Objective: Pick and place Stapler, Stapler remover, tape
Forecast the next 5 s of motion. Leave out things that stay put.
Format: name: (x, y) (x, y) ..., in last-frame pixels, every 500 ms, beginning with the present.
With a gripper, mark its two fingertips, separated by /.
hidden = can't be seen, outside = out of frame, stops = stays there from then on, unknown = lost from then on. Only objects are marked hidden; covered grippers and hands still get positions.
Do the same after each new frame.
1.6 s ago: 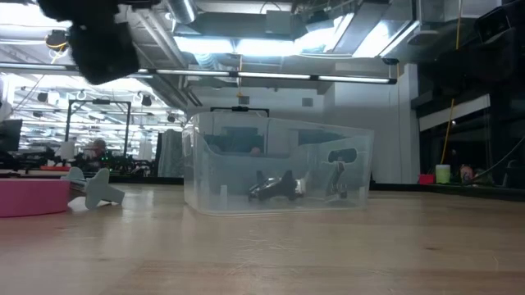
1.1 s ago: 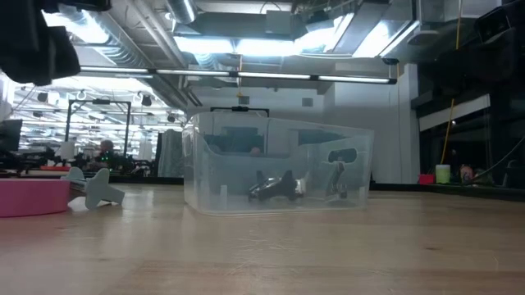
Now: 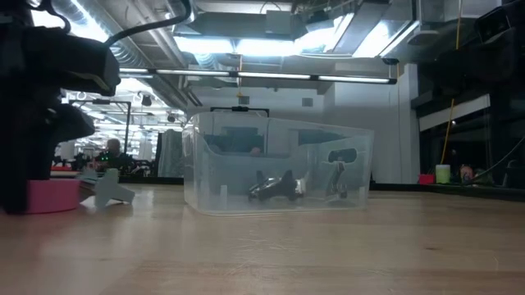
pink tape roll: (41, 196) (96, 122) (151, 48) (197, 3) (229, 2) (238, 6) (252, 24) (258, 60) (250, 103) (229, 136) hidden
robot's left gripper: (34, 208)/(18, 210) (46, 195)/(38, 193) (151, 50)/(146, 44) outside outside outside (259, 10)/(260, 9) (272, 50)/(273, 49) (252, 111)/(254, 110) (232, 136)/(235, 135) (229, 137)/(236, 135)

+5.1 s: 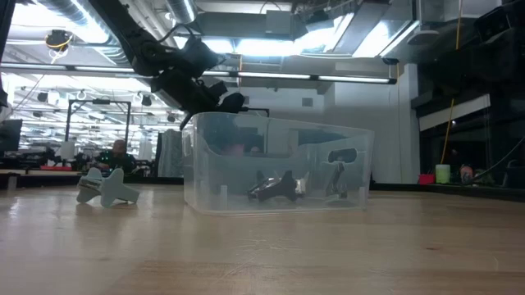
robot's left gripper: (228, 139)/(236, 137) (226, 135)/(233, 132) (232, 98)/(236, 91) (194, 68)/(191, 54) (93, 46)/(87, 17) outside outside outside outside outside outside

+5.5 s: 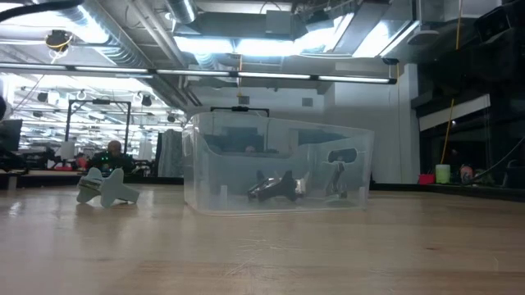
red tape roll: hidden hidden hidden (126, 120) (168, 108) (206, 99) (228, 103) hidden hidden hidden hidden
robot's left gripper: outside outside (32, 154)/(19, 156) (131, 125)/(131, 129) (156, 118)/(159, 122) (212, 97)/(217, 99) (228, 103)/(234, 103) (234, 131)/(241, 131) (237, 132)/(243, 131) (234, 133)/(246, 131) (241, 132)/(252, 129)

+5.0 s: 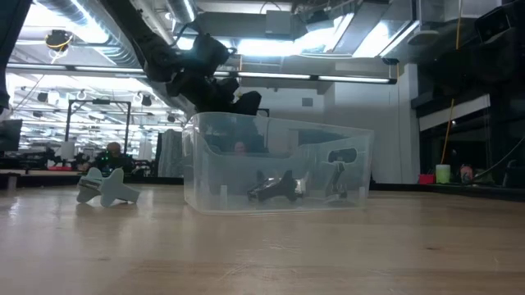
robot's left gripper: (241, 132)/(252, 129) (245, 98)/(255, 95) (250, 79)/(255, 70) (213, 90)/(216, 71) (186, 87)/(190, 62) (137, 105)/(143, 85) (100, 111)/(107, 92) (84, 140)/(101, 132) (94, 168)/(111, 165) (96, 172)/(107, 170) (92, 172)/(99, 171)

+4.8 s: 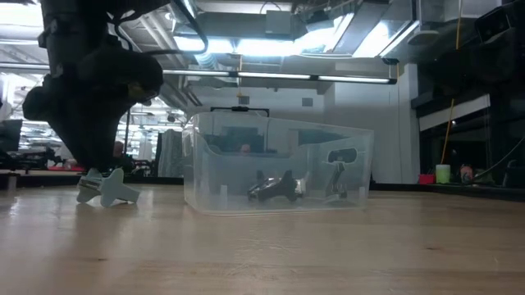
light blue-grey staple remover: (107, 188) (107, 188) (108, 188) (119, 187) (143, 164) (198, 121) (253, 78) (274, 70) (256, 111) (227, 170) (221, 182)
black staple remover: (275, 188) (275, 188) (275, 188) (275, 188) (275, 188) (276, 188) (277, 188) (277, 188) (283, 188) (293, 188) (295, 188)
robot's left gripper: (95, 172)/(103, 170) (95, 172)/(100, 171) (99, 173)/(102, 173) (118, 188)/(119, 187) (139, 152)/(139, 152) (226, 24)/(226, 24) (270, 41)/(270, 41) (264, 69)/(264, 69) (264, 74)/(265, 69) (270, 67)/(271, 61) (273, 52)/(274, 46)

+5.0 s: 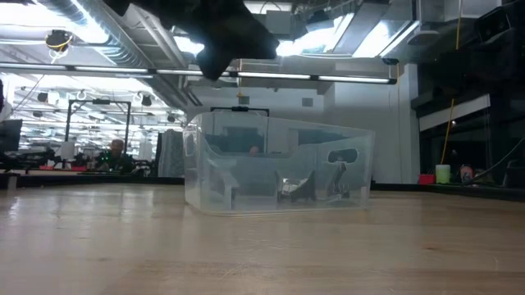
light blue-grey staple remover: (221, 182) (221, 182) (221, 182) (221, 182) (221, 182) (221, 182) (221, 182) (221, 182) (221, 182) (225, 182) (232, 181)
beige staple remover: hidden hidden hidden hidden hidden hidden hidden (22, 181) (83, 168) (153, 135) (190, 88)
robot's left gripper: (273, 52)/(274, 46) (261, 20)/(260, 11) (83, 29)/(78, 9) outside outside outside outside outside (68, 193)/(71, 191) (147, 173)/(150, 170) (163, 117)/(162, 108)

